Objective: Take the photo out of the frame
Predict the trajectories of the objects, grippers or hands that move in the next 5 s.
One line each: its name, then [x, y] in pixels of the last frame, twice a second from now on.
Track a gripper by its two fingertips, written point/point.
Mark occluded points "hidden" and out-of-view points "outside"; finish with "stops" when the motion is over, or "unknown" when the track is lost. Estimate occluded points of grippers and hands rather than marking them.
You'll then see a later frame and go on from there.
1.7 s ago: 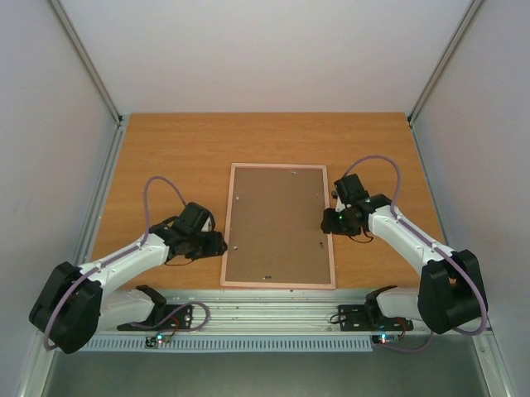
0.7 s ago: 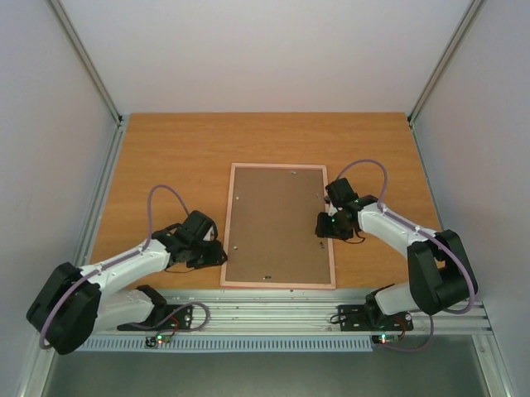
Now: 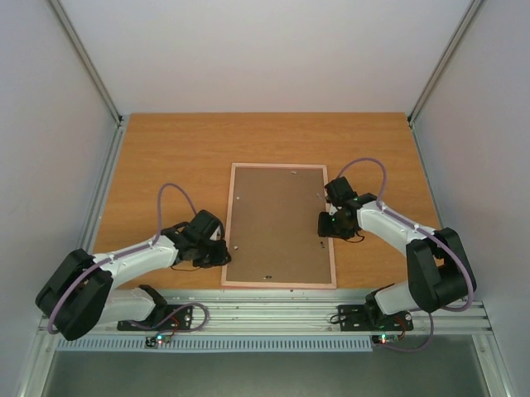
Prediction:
pink picture frame: [279, 223] [279, 220] [280, 218] [280, 215] [276, 212] [273, 207] [269, 202] [268, 198] stops
brown backing board: [279, 223] [279, 220] [280, 218] [280, 215] [276, 212] [273, 207] [269, 202] [268, 198] stops
robot's left gripper: [226, 261]/[232, 260] [227, 260]/[232, 259] [228, 250]/[232, 250] [227, 249]/[231, 249] [225, 247]/[229, 247] [224, 241]/[227, 240] [222, 239]/[225, 238] [219, 231]/[223, 231] stops
robot's right gripper: [318, 234]/[329, 231] [314, 227]/[325, 224] [307, 208]/[318, 204] [324, 231]/[334, 228] [323, 225]/[326, 224] [315, 209]/[320, 207] [298, 234]/[308, 222] [277, 267]/[280, 245] [269, 268]/[268, 248] [270, 258]/[270, 241] [269, 247]/[268, 240]

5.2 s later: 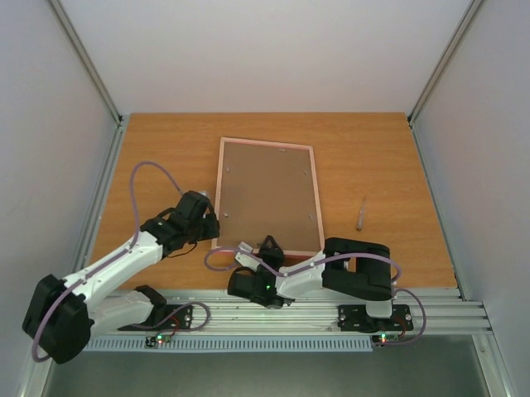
pink picture frame: [267, 195] [268, 192] [245, 180] [234, 161] [244, 170] [258, 186] [259, 197] [261, 199] stops
brown backing board: [267, 195] [268, 192] [245, 180] hidden hidden hidden hidden hidden hidden hidden hidden
seaside photo: hidden hidden hidden [233, 160] [244, 174] [258, 188] [259, 197] [261, 199] stops
white mat border: hidden hidden hidden [233, 160] [244, 174] [258, 188] [259, 197] [261, 199] stops
robot's left gripper: [216, 225]/[219, 225] [188, 212]/[196, 210] [168, 216]/[179, 212] [165, 218]/[178, 214] [166, 219]/[179, 216] [168, 221]/[180, 217] [169, 221]/[181, 217] [172, 223]/[184, 219] [170, 223]/[182, 219] [173, 226]/[190, 221] [185, 227]/[207, 222]
robot's right gripper: [267, 245]/[267, 238] [268, 240]/[269, 233] [249, 231]/[254, 224] [240, 220]/[246, 214] [256, 218]/[261, 216] [272, 224]/[276, 225] [278, 236]/[284, 239] [279, 236]/[287, 244] [281, 240]/[299, 255] [298, 253]/[326, 262] [311, 219]/[341, 213]

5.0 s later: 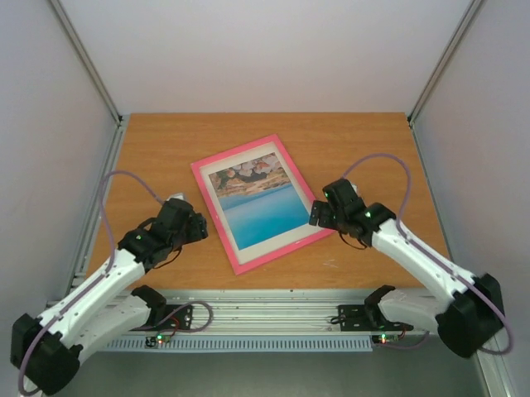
pink picture frame: [261, 201] [261, 201] [261, 201] [262, 202] [268, 202] [272, 201] [270, 194] [256, 188] [224, 200] [211, 202] [195, 201]
robot's left gripper: [186, 227]/[207, 222] [196, 228]/[220, 223] [207, 225]/[224, 223] [216, 225]/[226, 223] [223, 220]/[233, 218] [225, 218]/[235, 217] [224, 214]/[230, 213] [206, 208]/[212, 207] [177, 229]/[183, 228] [162, 230]/[188, 224] [148, 222]/[179, 211]
robot's right gripper: [311, 219]/[341, 213] [296, 207]/[319, 196] [299, 208]/[314, 198] [308, 213]/[316, 209] [318, 220]/[323, 217] [321, 222]/[326, 219] [321, 218]/[326, 216] [307, 209]/[312, 206] [274, 214]/[279, 210] [261, 215]/[266, 212] [244, 215]/[249, 212]

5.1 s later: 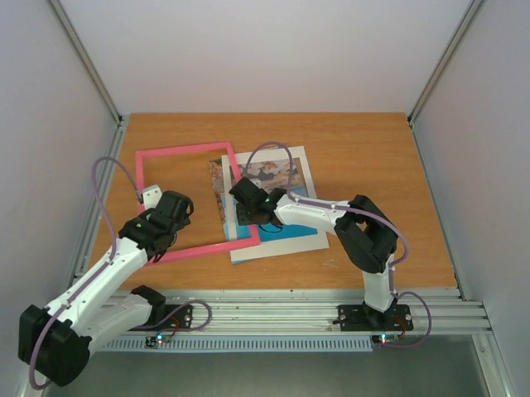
pink picture frame: [193, 200] [173, 198] [162, 201] [154, 205] stops
robot's left gripper: [146, 222]/[177, 210] [148, 222]/[179, 209] [145, 224]/[176, 210] [146, 225]/[177, 211] [164, 223]/[194, 212] [196, 227]/[223, 221] [228, 230]/[255, 230] [241, 235]/[268, 238] [248, 233]/[274, 238] [261, 230]/[286, 241] [269, 231]/[292, 249]
robot's right gripper: [244, 215]/[249, 212] [225, 217]/[230, 214] [205, 220]/[210, 218] [196, 227]/[204, 224] [218, 229]/[229, 223] [271, 222]/[284, 217] [308, 231]/[323, 229] [319, 239]/[333, 241] [316, 240]/[329, 242] [312, 237]/[324, 241] [310, 232]/[319, 235]

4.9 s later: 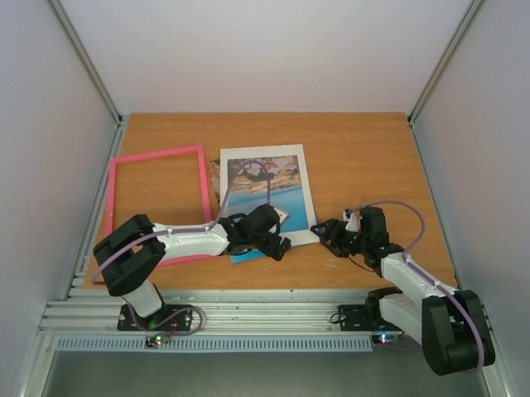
white mat border: [266, 195] [264, 192] [262, 188] [260, 186] [259, 184] [258, 184] stops
robot's left gripper: [268, 231]/[291, 248] [277, 226]/[299, 246] [276, 218]/[298, 240] [272, 213]/[291, 230] [270, 212]/[289, 227] [270, 212]/[289, 227] [268, 213]/[287, 227] [267, 214]/[286, 228] [266, 217]/[285, 231] [266, 220]/[286, 234] [263, 226]/[283, 239]
robot's right gripper: [310, 232]/[320, 236] [309, 226]/[319, 229] [309, 224]/[318, 227] [309, 221]/[318, 225] [314, 227]/[328, 229] [311, 230]/[326, 231] [308, 233]/[324, 234] [304, 229]/[320, 229] stops

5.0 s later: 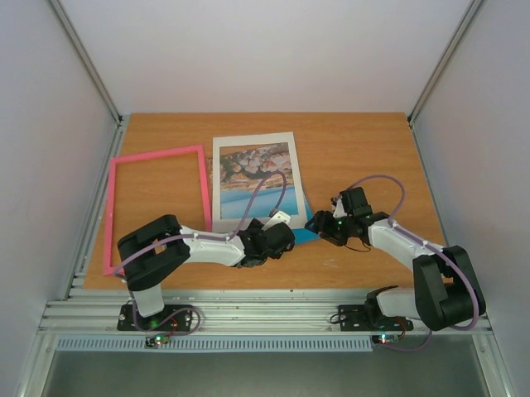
robot's left gripper: [263, 226]/[283, 239] [256, 226]/[278, 238] [244, 236]/[266, 246] [241, 241]/[264, 250] [241, 245]/[264, 252] [244, 243]/[266, 250] [244, 243]/[267, 249] [246, 243]/[268, 249] [251, 244]/[275, 256] [277, 233]/[299, 253] [289, 233]/[307, 252]
robot's right gripper: [304, 230]/[319, 231] [309, 236]/[323, 235] [307, 238]/[321, 235] [306, 238]/[320, 235] [304, 236]/[317, 234] [305, 233]/[317, 232] [308, 233]/[317, 234] [314, 234]/[315, 235] [315, 230]/[315, 230] stops

